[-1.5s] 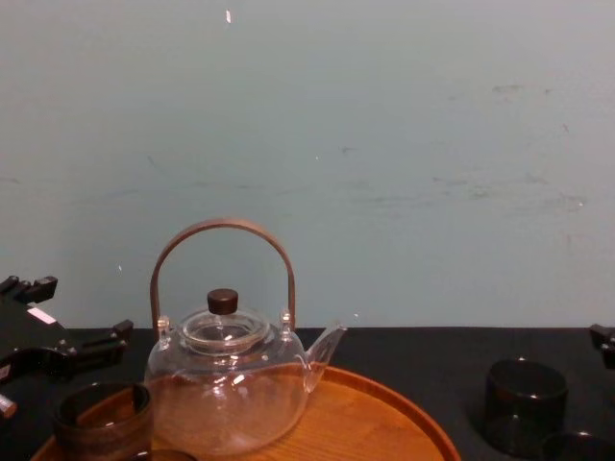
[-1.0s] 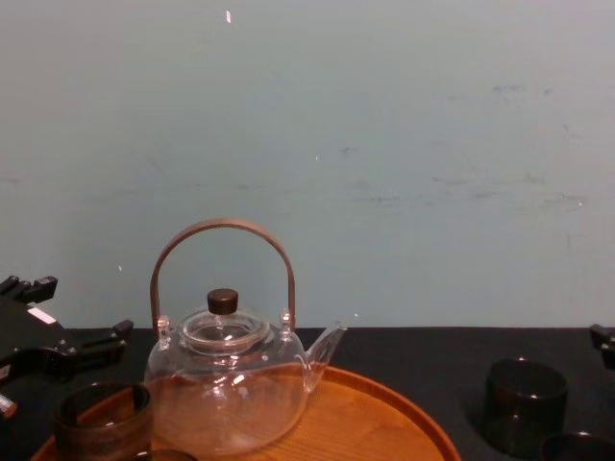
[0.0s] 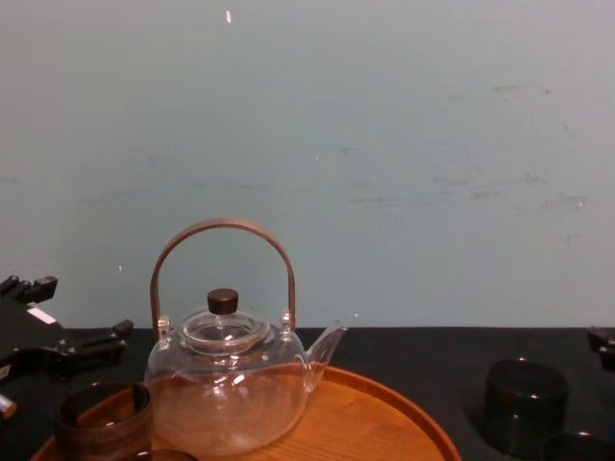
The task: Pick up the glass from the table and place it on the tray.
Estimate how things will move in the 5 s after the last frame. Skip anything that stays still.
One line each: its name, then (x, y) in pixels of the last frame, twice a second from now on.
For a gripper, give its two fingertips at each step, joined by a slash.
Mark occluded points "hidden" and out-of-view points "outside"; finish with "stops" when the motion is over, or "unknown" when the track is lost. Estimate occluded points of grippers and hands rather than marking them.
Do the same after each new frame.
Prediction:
right gripper: (592, 338)/(613, 300) (583, 380)/(613, 340) (574, 421)/(613, 380) (575, 447)/(613, 404) outside outside outside (536, 459)/(602, 449) stops

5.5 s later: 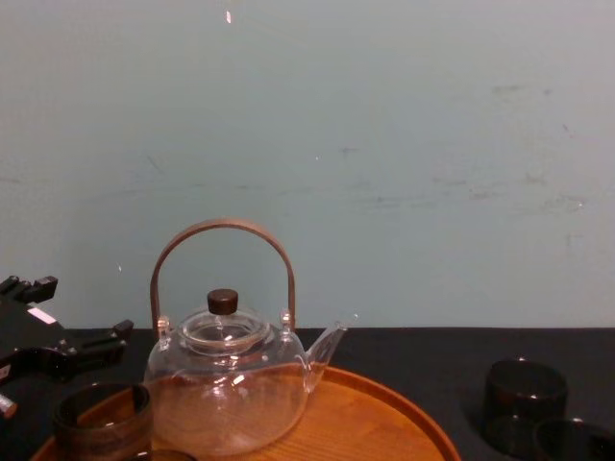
smoky glass cup: (574, 442) (564, 424) (499, 420) (436, 419) (380, 427) (324, 436) (300, 448) (295, 455) stops
right gripper: (533, 459)/(594, 445) (518, 444)/(580, 401) (452, 441)/(514, 392) (388, 441)/(449, 389) (336, 451)/(394, 406) (283, 459)/(339, 424) (264, 459)/(318, 449) (258, 459)/(311, 459) (258, 459)/(312, 459) (276, 442)/(337, 416) (295, 424)/(361, 370)

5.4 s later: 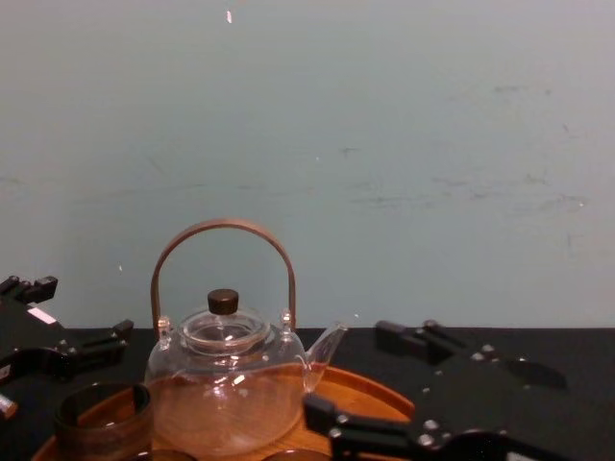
smoky glass cup: (525, 408) (525, 408) (525, 408) (525, 408) (525, 408) (525, 408) (525, 405) (523, 404) (521, 404) (520, 404) (517, 398)
right gripper: (309, 409)/(381, 334) (461, 409)/(527, 349) (572, 413)/(613, 366) (585, 417)/(611, 377) (543, 407)/(601, 373) (520, 403)/(585, 372) (505, 403)/(564, 374) (498, 406)/(554, 378) (494, 409)/(548, 383) (490, 412)/(543, 386) (487, 406)/(540, 379)

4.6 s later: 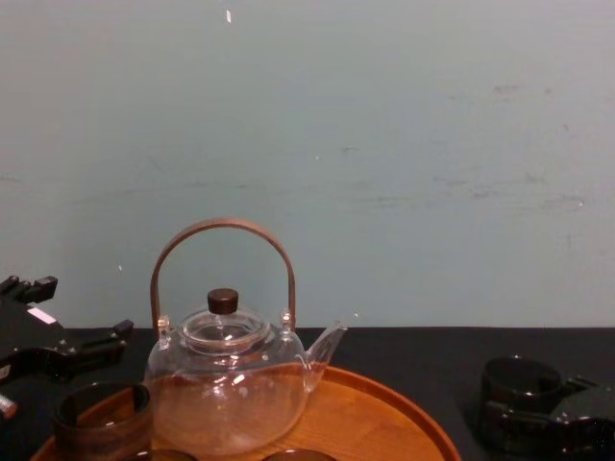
smoky glass cup: (520, 404) (514, 391) (491, 369) (458, 361) (427, 357) (405, 368) (384, 379) (365, 391) (358, 404) (357, 408) (356, 412)
right gripper: (490, 412)/(543, 386) (484, 400)/(537, 372) (460, 379)/(514, 346) (426, 374)/(480, 336) (395, 372)/(449, 330) (375, 385)/(427, 341) (354, 397)/(406, 353) (337, 410)/(386, 365) (329, 423)/(379, 376) stops

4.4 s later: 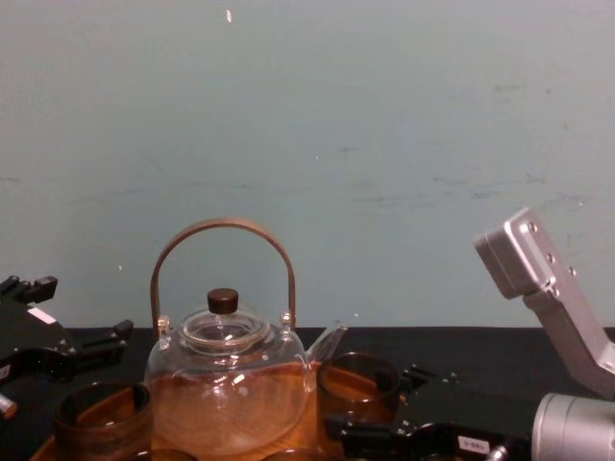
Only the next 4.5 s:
right gripper: (328, 426)/(379, 379) (327, 426)/(380, 378) (327, 426)/(381, 377) (328, 424)/(383, 374) (332, 415)/(388, 366) (378, 367)/(436, 321) (424, 320)/(484, 276) (514, 335)/(563, 293) (580, 357)/(613, 316) (589, 361)/(613, 321)

